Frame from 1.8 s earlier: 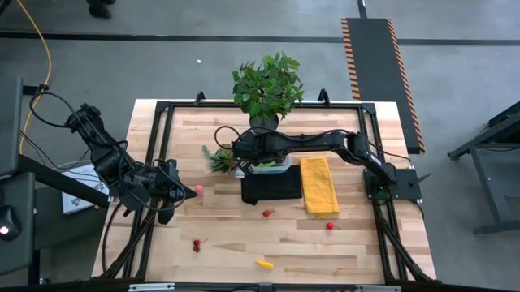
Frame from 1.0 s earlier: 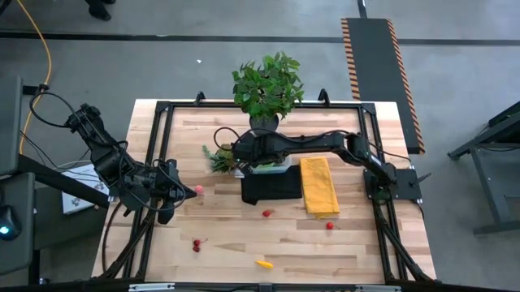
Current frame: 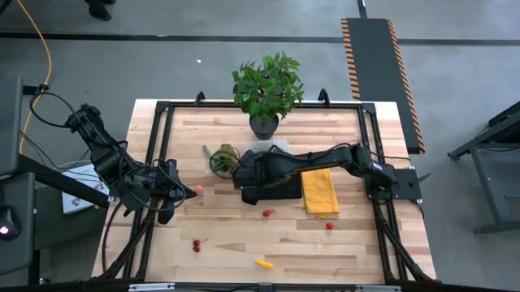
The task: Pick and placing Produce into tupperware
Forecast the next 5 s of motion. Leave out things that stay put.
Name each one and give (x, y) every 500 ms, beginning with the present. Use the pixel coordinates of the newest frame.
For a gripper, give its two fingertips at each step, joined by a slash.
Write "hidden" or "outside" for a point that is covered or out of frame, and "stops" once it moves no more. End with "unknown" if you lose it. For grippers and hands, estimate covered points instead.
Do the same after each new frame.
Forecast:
robot's right gripper: (255, 170)/(260, 164) (270, 187)/(275, 180) (275, 200)/(281, 193) (304, 202)/(310, 196) (337, 205)/(344, 201) (343, 213)/(350, 210) (345, 216)/(352, 214) (333, 218)/(341, 214) (333, 226)/(339, 218) (334, 228)/(337, 219) (327, 229)/(332, 221)

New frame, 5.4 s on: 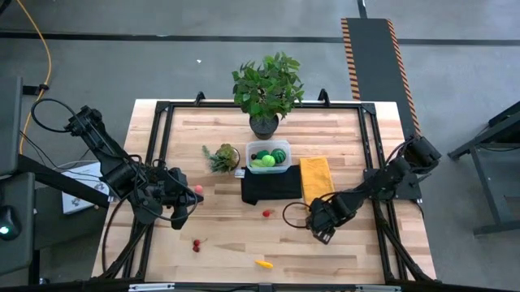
small red tomato: hidden hidden hidden hidden hidden hidden hidden hidden (290, 237) (279, 228) (270, 200)
robot's right gripper: (327, 229)/(332, 220) (326, 229)/(332, 221) (326, 228)/(332, 221) (327, 230)/(333, 223) (327, 231)/(332, 223) (328, 229)/(331, 225) (328, 230)/(331, 225) (319, 236)/(322, 231) (298, 240)/(300, 235) (273, 231)/(274, 227) (256, 199)/(257, 194)

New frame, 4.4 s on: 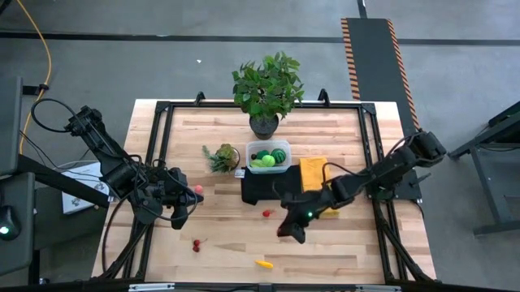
small red tomato: (280, 234) (272, 205) (263, 177) (264, 159) (267, 153) (264, 152) (255, 151) (252, 151) (255, 151) (256, 152) hidden
robot's right gripper: (278, 235)/(278, 230) (258, 205)/(259, 200) (255, 174)/(258, 170) (261, 160)/(265, 156) (264, 152)/(268, 149) (259, 154)/(264, 151) (249, 154)/(254, 150) stops

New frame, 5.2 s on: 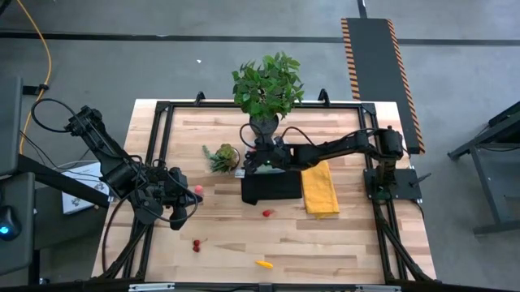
robot's right gripper: (247, 153)/(253, 149) (231, 164)/(235, 158) (234, 195)/(236, 187) (253, 221)/(254, 214) (262, 219)/(264, 212) (262, 214)/(263, 206) (261, 216)/(262, 207) (263, 216)/(264, 208) (266, 219)/(267, 211) stops

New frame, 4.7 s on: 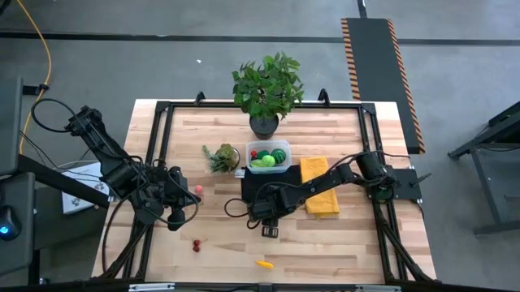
robot's right gripper: (266, 219)/(267, 211) (266, 220)/(267, 212) (265, 217)/(266, 213) (264, 210)/(265, 206) (273, 196)/(275, 191) (277, 192)/(280, 188) (269, 177)/(273, 173) (256, 162)/(259, 158) (256, 152)/(259, 149) (256, 155)/(259, 152) (258, 150)/(261, 147)

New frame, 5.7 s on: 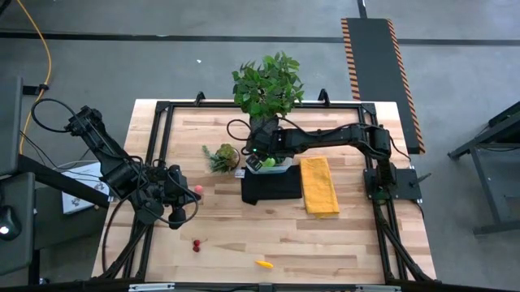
robot's left gripper: (201, 198)/(201, 198) (201, 198)/(201, 198) (201, 198)/(201, 198) (195, 204)/(196, 205) (181, 193)/(181, 198) (182, 181)/(183, 192) (194, 178)/(194, 186) (195, 179)/(196, 187) (188, 182)/(194, 186) (188, 182)/(195, 185) (196, 187)/(203, 190)
robot's right gripper: (258, 149)/(261, 146) (258, 150)/(262, 146) (256, 157)/(260, 152) (246, 174)/(250, 168) (249, 204)/(251, 197) (261, 209)/(264, 202) (263, 208)/(266, 201) (264, 205)/(267, 197) (266, 204)/(269, 197) (268, 208)/(270, 201) (269, 211)/(272, 203)

